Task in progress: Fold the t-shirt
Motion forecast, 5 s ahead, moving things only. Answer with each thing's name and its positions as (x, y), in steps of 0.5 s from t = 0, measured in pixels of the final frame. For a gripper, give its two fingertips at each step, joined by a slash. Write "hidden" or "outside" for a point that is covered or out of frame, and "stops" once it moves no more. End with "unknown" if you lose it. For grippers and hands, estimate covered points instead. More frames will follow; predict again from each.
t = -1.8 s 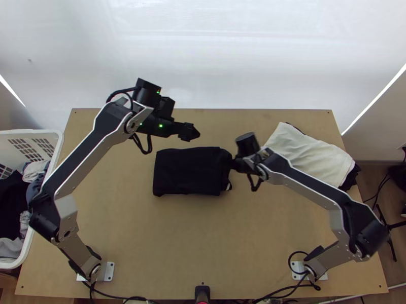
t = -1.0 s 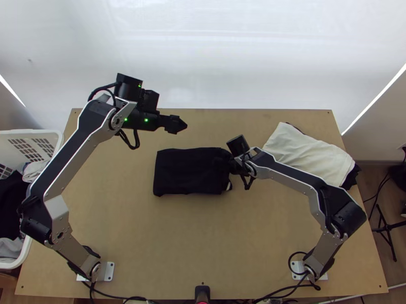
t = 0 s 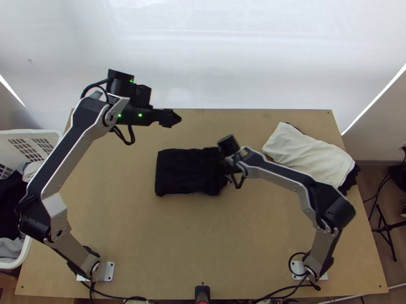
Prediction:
black folded t-shirt: (192, 171) (225, 155) (258, 140) (291, 124) (302, 137) (310, 143) (315, 147) stops
robot's left gripper: (164, 118)/(182, 121) (158, 118)/(176, 119) (159, 119)/(177, 120) (158, 119)/(177, 120) (157, 119)/(175, 120) (152, 119)/(170, 120) (143, 121)/(162, 122) (132, 118)/(150, 117) (115, 105)/(134, 103) (111, 104)/(130, 101) (108, 105)/(127, 102)
robot's right gripper: (211, 167)/(213, 167) (246, 135)/(248, 137) (275, 115)/(277, 117) (296, 112)/(298, 114) (313, 129)/(315, 131) (330, 139)/(332, 141) (356, 135)/(369, 153) (366, 114)/(389, 129) (337, 126)/(358, 138) (355, 144)/(375, 158) (335, 124)/(357, 136)

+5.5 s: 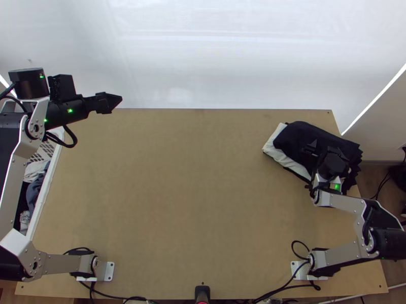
robot's left gripper: (105, 102)/(124, 99) (103, 101)/(122, 98) (101, 96)/(121, 93) (101, 96)/(120, 93) (94, 105)/(115, 103) (61, 96)/(88, 92) (29, 135)/(60, 130) (42, 168)/(74, 166) (73, 181)/(99, 179) (89, 186)/(112, 187) (86, 184)/(111, 186)
robot's right gripper: (315, 138)/(337, 146) (334, 124)/(358, 134) (338, 136)/(359, 148) (311, 117)/(334, 126) (283, 133)/(305, 137) (313, 92)/(344, 98) (359, 119)/(398, 119) (316, 167)/(350, 162) (287, 179)/(313, 173) (285, 185)/(310, 181) (286, 185)/(312, 181)

